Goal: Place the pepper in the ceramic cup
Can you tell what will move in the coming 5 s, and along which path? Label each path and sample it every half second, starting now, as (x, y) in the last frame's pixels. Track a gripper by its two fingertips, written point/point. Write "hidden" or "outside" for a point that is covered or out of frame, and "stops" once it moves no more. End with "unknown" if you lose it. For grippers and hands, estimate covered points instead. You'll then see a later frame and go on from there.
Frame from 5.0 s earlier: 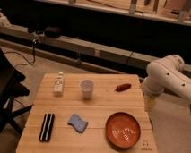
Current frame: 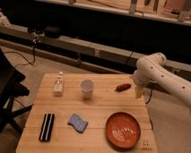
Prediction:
robot gripper: (138, 98)/(131, 79) (137, 97)/(130, 79) (137, 97)/(129, 79) (136, 97)/(128, 79) (135, 96)/(127, 79) (134, 96)/(125, 79) (133, 95)/(124, 79) (133, 95)/(123, 79) (132, 95)/(122, 79) (131, 94)/(121, 79) (130, 94)/(119, 79)

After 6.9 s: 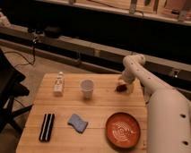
dark red pepper: (123, 88) (123, 88) (122, 87) (120, 85) (119, 82) (117, 80) (115, 78) (112, 78) (109, 78) (106, 78) (103, 78)
robot gripper: (129, 94)/(119, 80) (127, 92)/(121, 85) (125, 89)/(120, 84) (123, 87)/(119, 82) (122, 85)/(117, 79) (120, 83)/(115, 77) (119, 81)/(113, 75) (116, 80)/(110, 75) (113, 80)/(107, 75) (110, 80)/(103, 75) (106, 79)/(100, 75)

